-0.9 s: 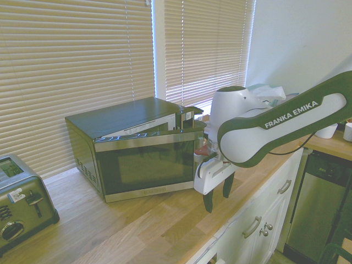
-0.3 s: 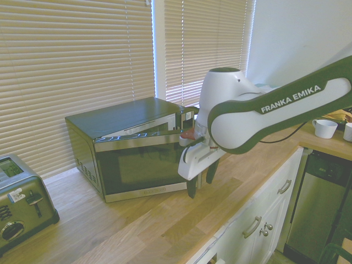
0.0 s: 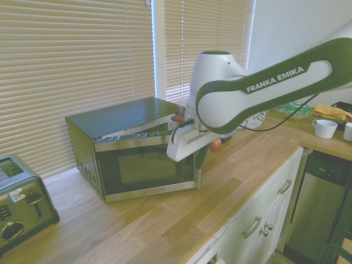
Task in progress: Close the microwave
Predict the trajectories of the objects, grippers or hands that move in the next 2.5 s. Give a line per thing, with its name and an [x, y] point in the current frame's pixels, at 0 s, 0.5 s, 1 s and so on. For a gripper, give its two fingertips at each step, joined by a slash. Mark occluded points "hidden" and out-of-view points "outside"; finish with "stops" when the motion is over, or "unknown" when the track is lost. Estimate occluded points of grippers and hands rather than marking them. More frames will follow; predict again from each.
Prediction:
black microwave door: [150, 164] [149, 162] [146, 160] [142, 156] stops
robot gripper: [181, 182]/[199, 168] [167, 167]/[185, 155] [155, 155]/[173, 144] [145, 147]/[163, 138] [151, 147]/[166, 139] [181, 161]/[200, 152]

